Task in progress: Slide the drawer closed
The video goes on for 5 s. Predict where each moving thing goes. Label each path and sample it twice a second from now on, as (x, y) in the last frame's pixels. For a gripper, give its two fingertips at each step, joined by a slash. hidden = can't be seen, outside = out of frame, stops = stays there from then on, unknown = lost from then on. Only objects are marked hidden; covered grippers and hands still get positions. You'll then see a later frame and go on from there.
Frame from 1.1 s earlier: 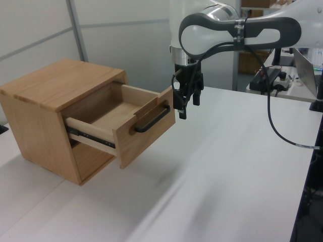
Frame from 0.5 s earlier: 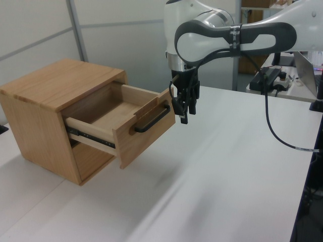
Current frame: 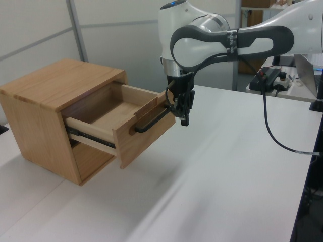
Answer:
wooden drawer with black handle: (123, 120) (123, 120) (118, 118) (107, 115) (96, 111) (86, 108) (82, 106) stops
gripper: (186, 124)/(185, 125) (174, 131)/(174, 131) (158, 134)/(157, 134) (143, 131)/(143, 132) (128, 122)/(128, 122) (116, 115)/(115, 115) (110, 114)/(109, 114) (116, 116)/(115, 116) (150, 117)/(150, 117) (173, 111)/(172, 111) (192, 107)/(186, 114)

